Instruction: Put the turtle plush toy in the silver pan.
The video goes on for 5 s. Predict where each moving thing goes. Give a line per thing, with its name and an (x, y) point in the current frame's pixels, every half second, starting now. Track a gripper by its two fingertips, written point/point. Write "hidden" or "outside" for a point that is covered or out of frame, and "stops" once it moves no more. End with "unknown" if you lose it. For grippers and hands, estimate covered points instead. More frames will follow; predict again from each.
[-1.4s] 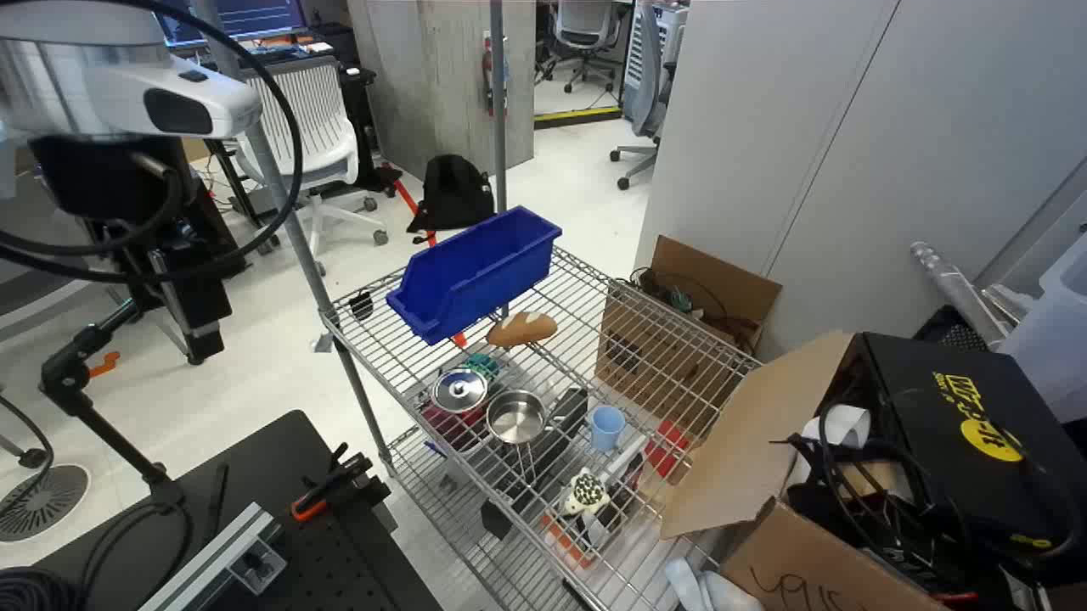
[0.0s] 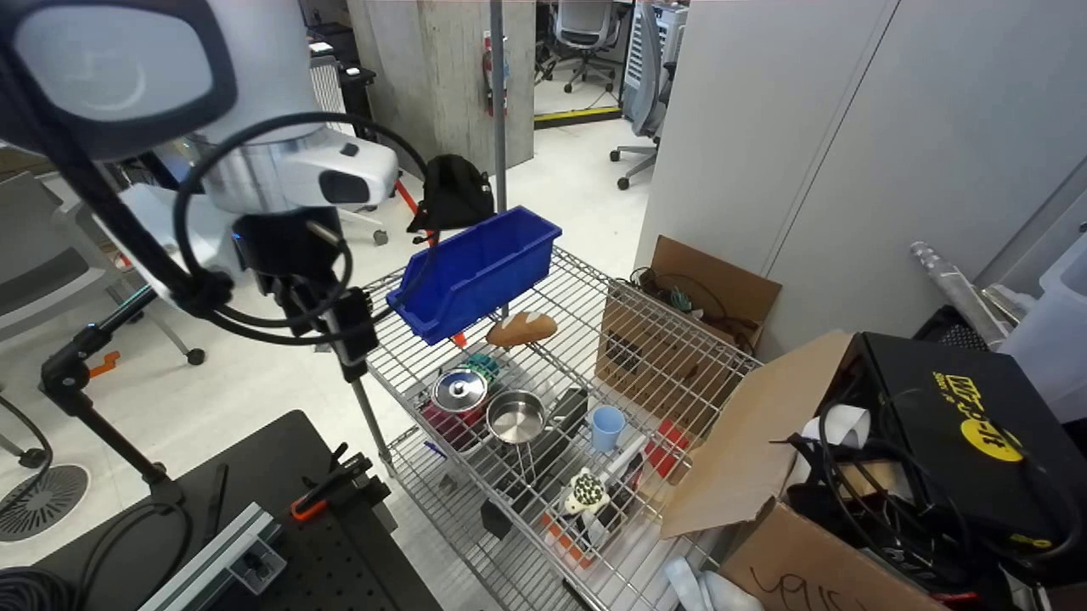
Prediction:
turtle plush toy: (584, 494) (584, 494) (584, 494) (584, 494) (584, 494) (584, 494) (583, 494) (576, 486) (540, 431) (513, 398) (510, 402)
gripper: (359, 374)/(311, 334) (484, 412)/(439, 368) (566, 436)/(524, 390) (592, 474)/(553, 428) (601, 490)/(564, 445) (605, 505)/(570, 461) (597, 499)/(582, 479) (585, 483)/(582, 481) (546, 439)/(544, 437) (511, 392)/(509, 390) (510, 400)/(509, 398)

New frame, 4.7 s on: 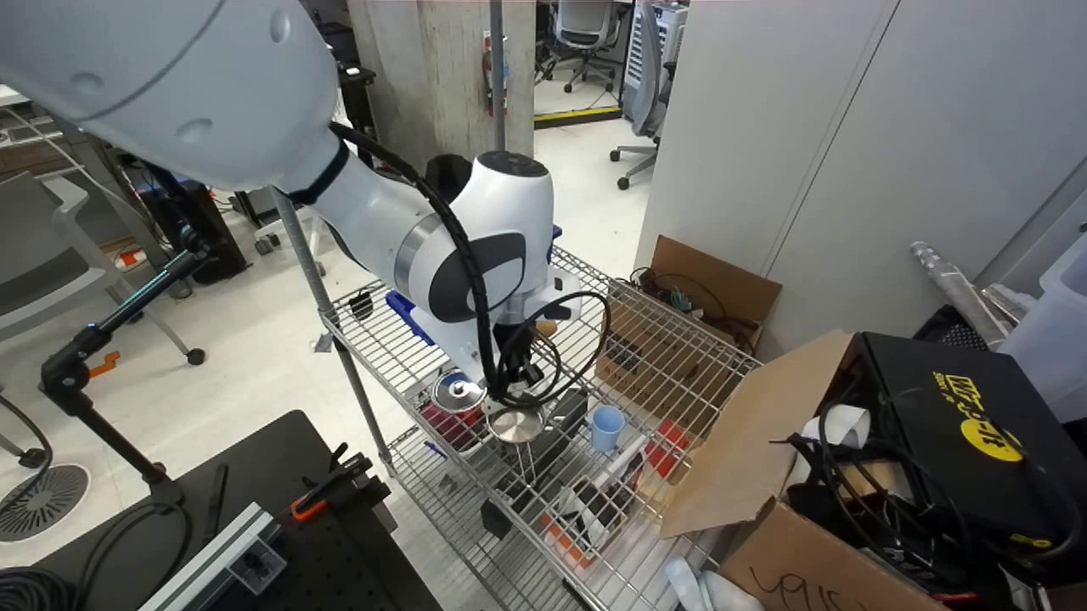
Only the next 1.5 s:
turtle plush toy: (506, 392) (512, 407) stops
gripper: (506, 393)/(505, 391) (514, 403)/(512, 401) (518, 410)/(512, 404) (520, 421)/(497, 394)

